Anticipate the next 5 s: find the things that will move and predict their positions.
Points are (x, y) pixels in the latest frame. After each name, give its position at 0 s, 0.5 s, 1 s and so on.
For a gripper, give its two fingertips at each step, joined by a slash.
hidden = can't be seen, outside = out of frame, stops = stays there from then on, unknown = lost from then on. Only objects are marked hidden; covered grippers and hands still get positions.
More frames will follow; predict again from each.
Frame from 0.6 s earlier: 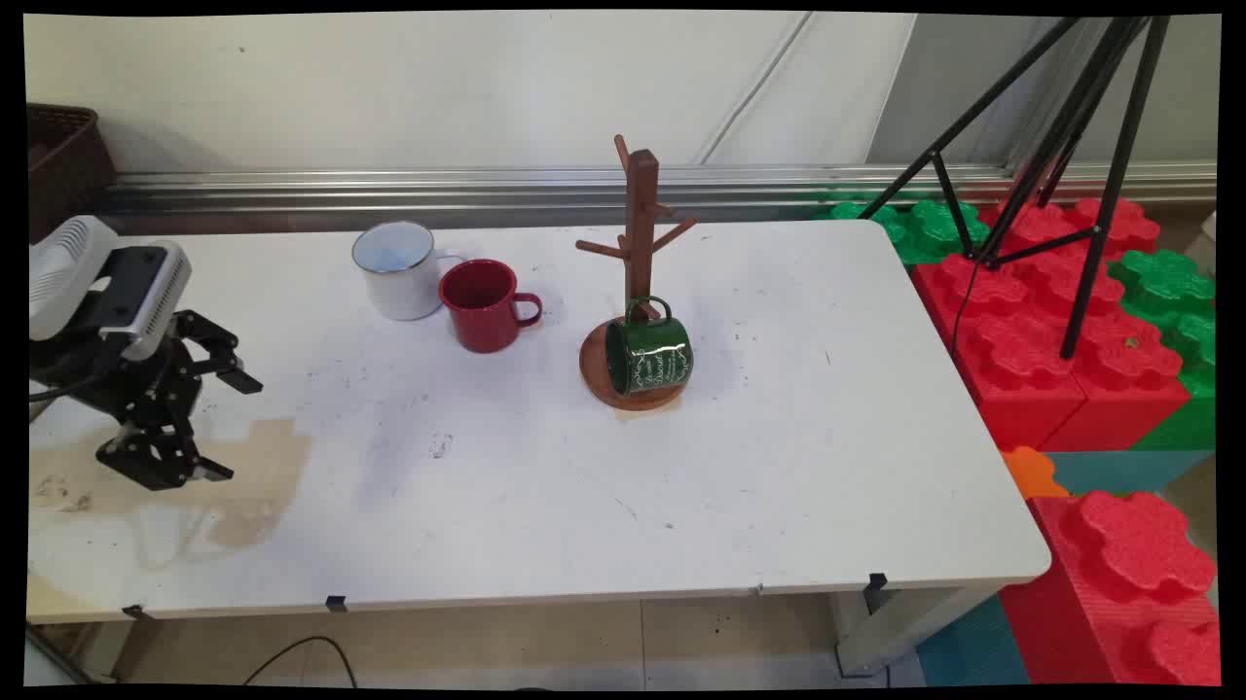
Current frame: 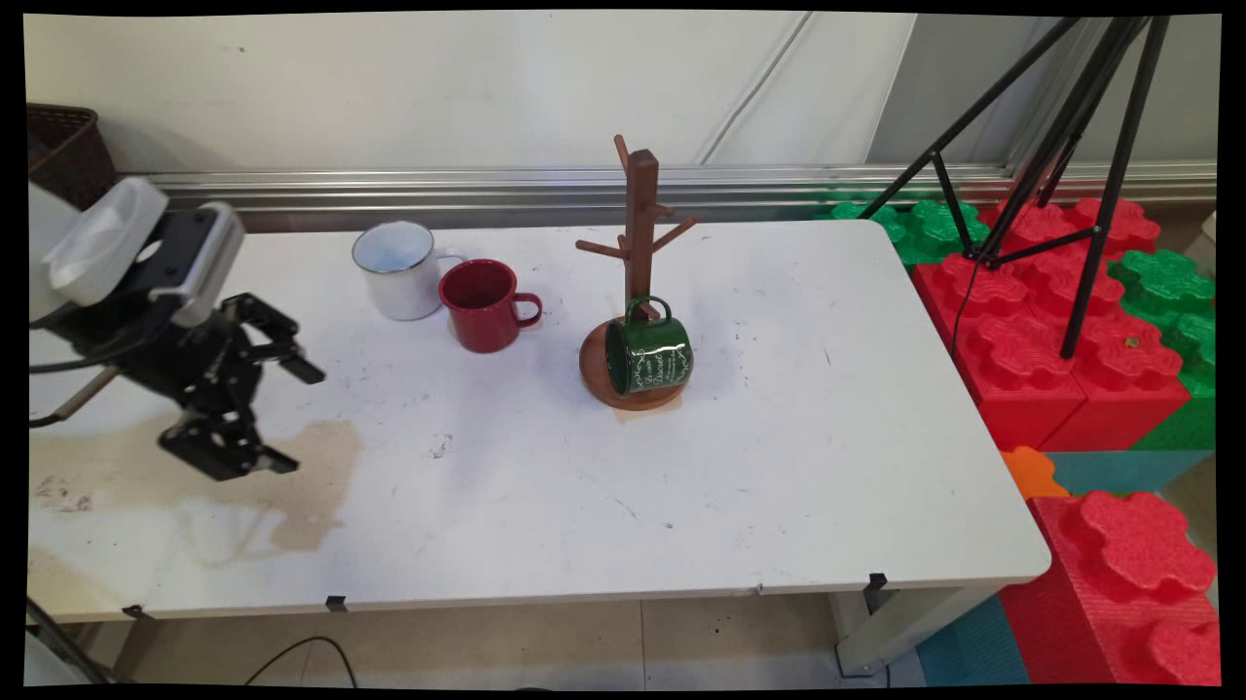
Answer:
black robot gripper: (323, 377)/(298, 467) (407, 363)/(395, 450) (491, 348)/(493, 434) (532, 346)/(550, 423) (551, 346)/(584, 414) (575, 344)/(613, 401) (609, 349)/(646, 392) (626, 351)/(663, 390) (641, 353)/(678, 389) (651, 358)/(682, 387) (657, 366)/(676, 384)

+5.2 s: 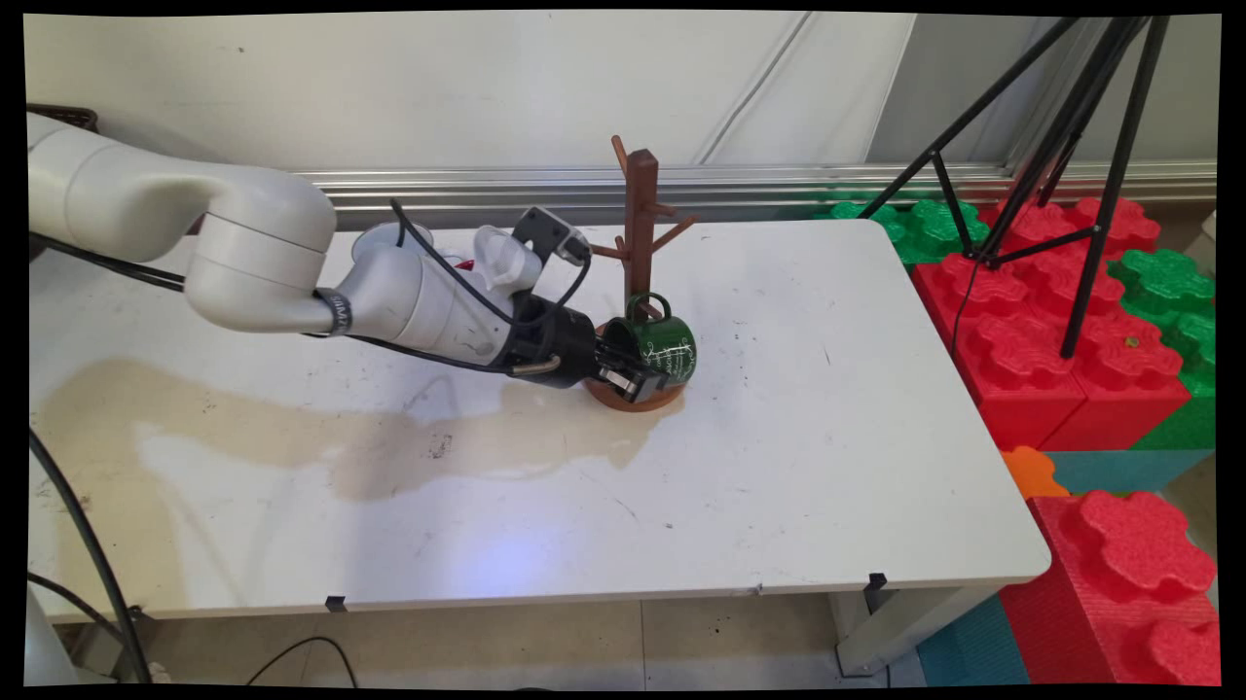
green patterned mug: (654, 350) (661, 346) (642, 366) (621, 388) (575, 384) (507, 366) (436, 346) (376, 339) (356, 349) (349, 366) (357, 381)
black robot gripper: (660, 369)/(674, 383) (656, 368)/(670, 381) (634, 386)/(643, 402) (611, 405)/(615, 424) (563, 405)/(566, 424) (494, 388)/(494, 406) (421, 369)/(419, 385) (365, 364)/(361, 378) (346, 370)/(340, 382) (340, 382)/(334, 394) (349, 394)/(343, 406)

